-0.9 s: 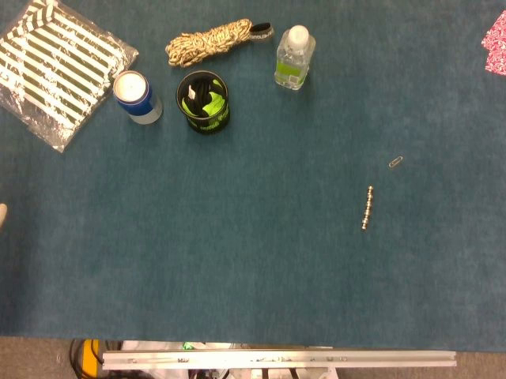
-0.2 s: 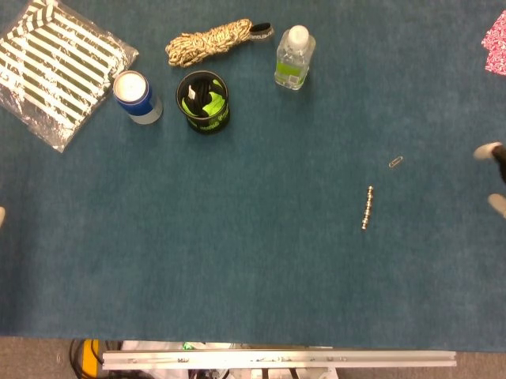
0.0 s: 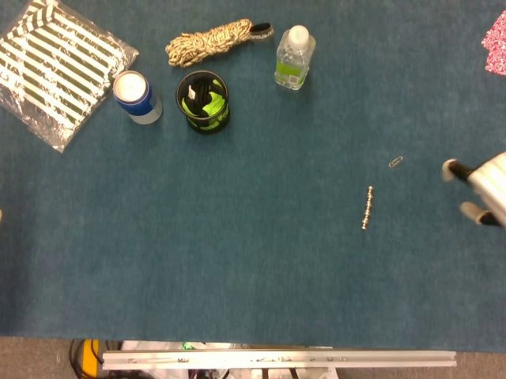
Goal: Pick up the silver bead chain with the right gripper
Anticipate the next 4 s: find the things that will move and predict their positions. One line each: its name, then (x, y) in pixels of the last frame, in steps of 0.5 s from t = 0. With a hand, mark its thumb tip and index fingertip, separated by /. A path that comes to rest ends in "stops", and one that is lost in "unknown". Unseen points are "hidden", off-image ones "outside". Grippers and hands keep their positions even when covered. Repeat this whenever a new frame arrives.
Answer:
silver bead chain: (368, 208) (368, 208) (368, 208) (368, 208) (368, 208) (369, 208) (370, 204) (381, 192) (401, 174)
right robot hand: (463, 206)/(446, 176) (397, 225)/(377, 209) (380, 225)/(365, 215) (374, 224)/(362, 217) (368, 224)/(360, 220) (367, 223)/(361, 220) (366, 219)/(360, 216) (374, 208)/(369, 201) (393, 190)/(390, 182)

